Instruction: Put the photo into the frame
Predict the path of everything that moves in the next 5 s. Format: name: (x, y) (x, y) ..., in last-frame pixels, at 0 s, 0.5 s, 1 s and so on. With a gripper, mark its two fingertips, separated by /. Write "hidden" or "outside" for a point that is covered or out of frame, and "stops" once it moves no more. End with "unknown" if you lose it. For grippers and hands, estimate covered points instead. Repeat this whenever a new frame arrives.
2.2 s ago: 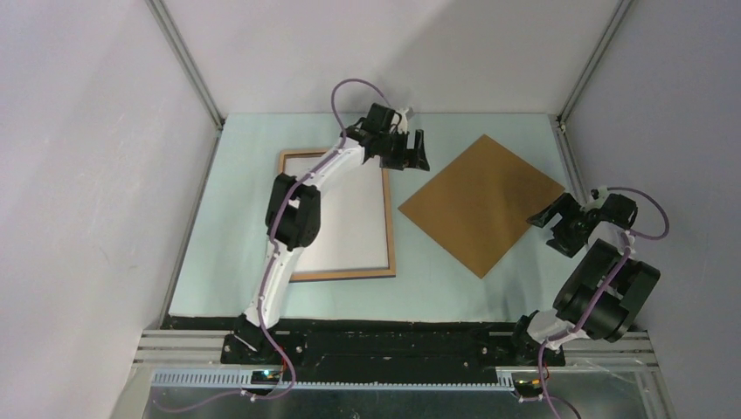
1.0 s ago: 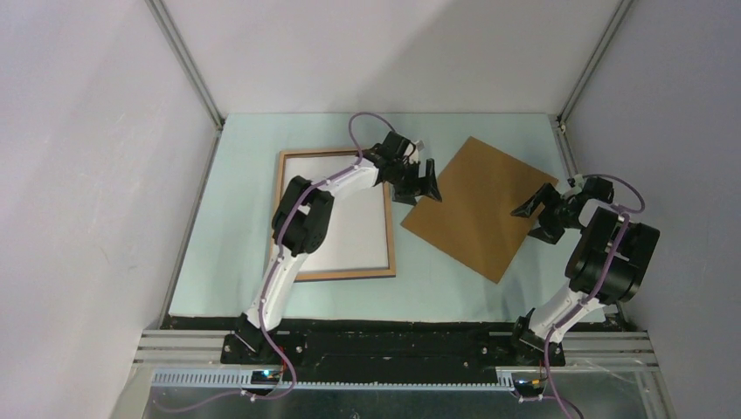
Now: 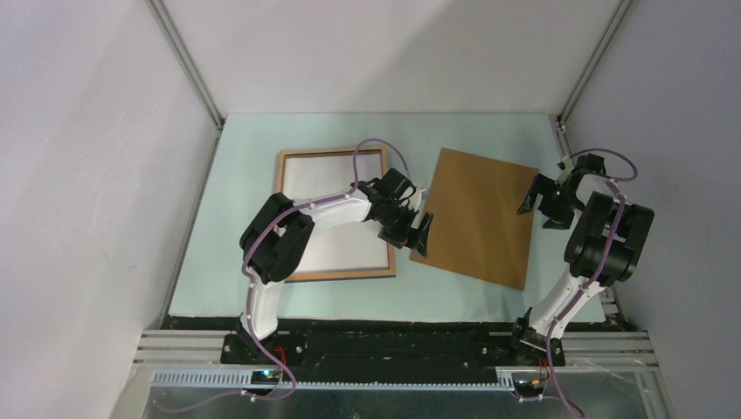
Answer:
brown backing board: (478, 216) (478, 216) (478, 216) (476, 218) (471, 214) (467, 208) (464, 202) (453, 199) (443, 200) (437, 199) (418, 200)
robot's left gripper: (402, 246)/(425, 255) (411, 203)/(437, 212) (418, 209)/(444, 212) (421, 217)/(446, 219) (416, 223)/(440, 226) (418, 225)/(440, 231) (427, 230)/(446, 236) (422, 212)/(442, 219) (411, 167)/(434, 169) (413, 154)/(436, 151) (412, 158)/(435, 154)
robot's right gripper: (519, 213)/(543, 225) (522, 211)/(547, 222) (516, 209)/(539, 221) (510, 205)/(529, 218) (511, 196)/(524, 205) (501, 184)/(507, 188) (475, 186)/(481, 187) (460, 180)/(465, 178) (442, 181)/(448, 180) (436, 183)/(442, 182) (436, 183)/(442, 183)

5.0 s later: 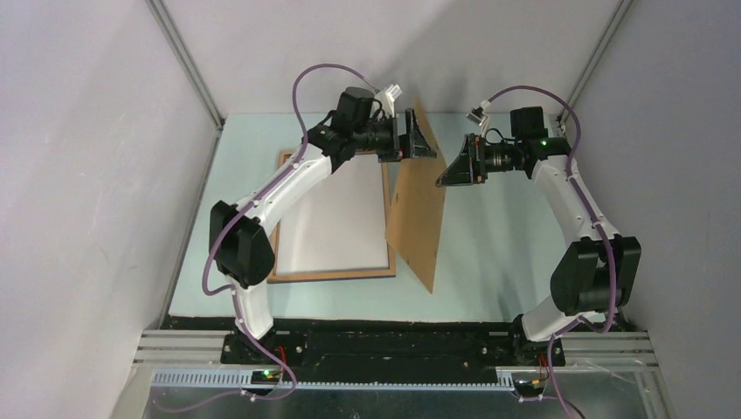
brown backing board: (418, 200) (417, 200) (425, 200) (416, 198) (396, 192) (366, 190) (334, 195) (317, 197) (312, 199) stops
robot's left gripper: (412, 158)/(436, 154) (411, 167)/(428, 164) (415, 169)/(417, 169) (409, 171)/(409, 171) (376, 157)/(376, 157) (325, 167)/(325, 167) (286, 175)/(286, 175) (278, 181)/(278, 181) (273, 182)/(273, 182) stops
robot's right gripper: (436, 183)/(442, 183) (448, 186)/(456, 187) (466, 200)/(475, 205) (473, 203)/(481, 209) (477, 193)/(486, 199) (460, 183)/(470, 187) (427, 176)/(437, 178) (395, 184)/(410, 184) (386, 199)/(399, 197) (384, 201)/(396, 199) (386, 200)/(391, 199)

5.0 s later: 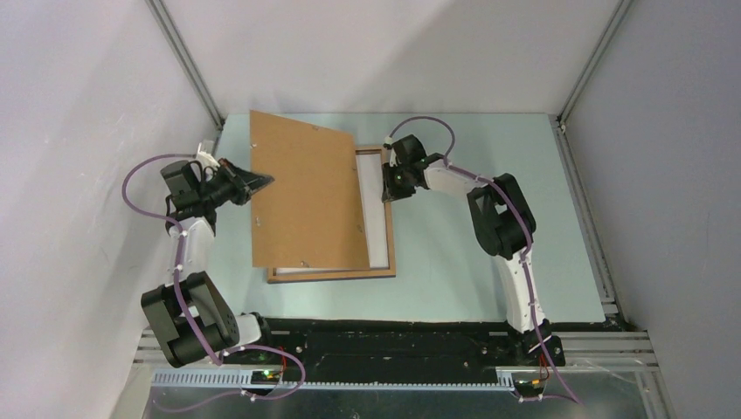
brown backing board: (309, 194) (314, 187) (331, 189) (344, 194) (355, 201) (369, 207) stops
wooden picture frame with white photo: (333, 213) (347, 219) (366, 222) (373, 222) stops
robot's left gripper: (272, 178)/(272, 178) (273, 170)/(273, 170) (297, 171)/(297, 171) (311, 172)/(311, 172) (319, 182)/(319, 182) (337, 188)/(337, 188) stops
robot's right gripper: (386, 200)/(391, 199) (400, 206)/(405, 206) (420, 207)/(424, 207) (427, 209)/(431, 210) (419, 192)/(439, 194) (453, 182)/(471, 185) (460, 181)/(478, 184) stops

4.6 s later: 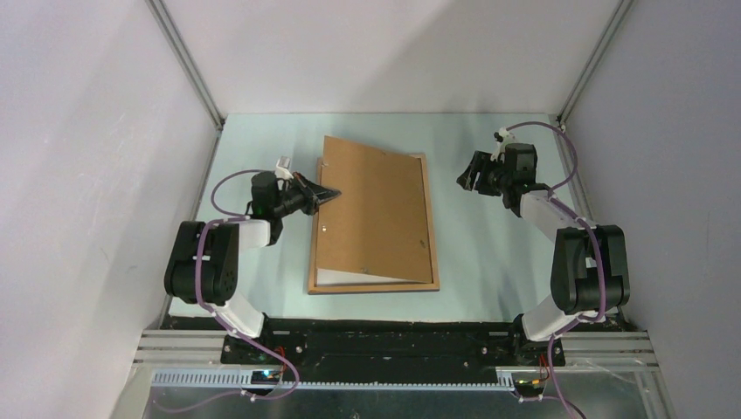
robot's left gripper: (340, 192)/(340, 192) (340, 192)/(340, 192) (341, 193)/(341, 193) (342, 194)/(342, 194) (342, 194)/(342, 194) (342, 198)/(344, 194) (339, 206)/(348, 191) (333, 213)/(347, 196) (331, 214)/(348, 198) (332, 216)/(351, 201) (326, 217)/(348, 205)

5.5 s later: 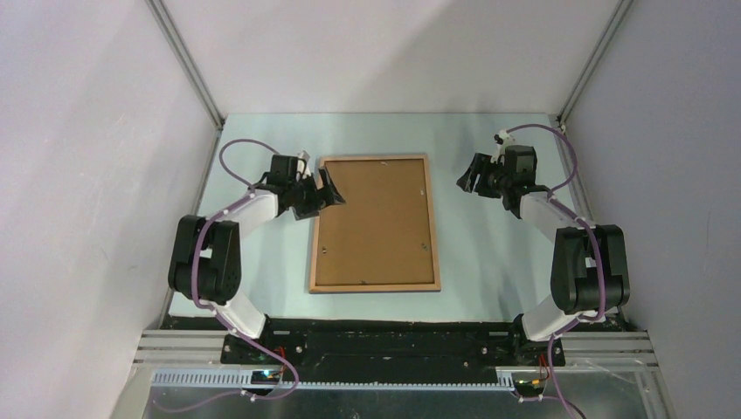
robot's left gripper: (320, 212)/(344, 202) (317, 206)/(341, 197) (308, 192)/(335, 189) (303, 206)/(326, 208) (313, 217)/(323, 218) (317, 218)/(321, 219) stops
robot's right gripper: (459, 182)/(476, 185) (459, 182)/(476, 185) (442, 188)/(463, 186) (429, 190)/(449, 186) (427, 194)/(447, 189) (425, 188)/(446, 182) (424, 187)/(443, 183) (418, 194)/(436, 189) (422, 196)/(437, 192) (427, 196)/(437, 193) (430, 196)/(437, 193)

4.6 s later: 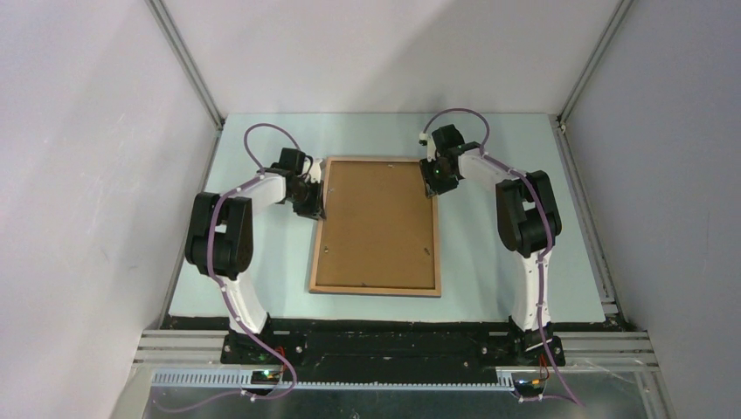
robot's right gripper: (428, 196)/(437, 193) (430, 196)/(437, 193) (426, 197)/(437, 193) (426, 199)/(445, 193) (434, 248)/(454, 237) (429, 251)/(447, 240) (426, 253)/(444, 242) (425, 253)/(441, 243) (427, 251)/(439, 244) stops

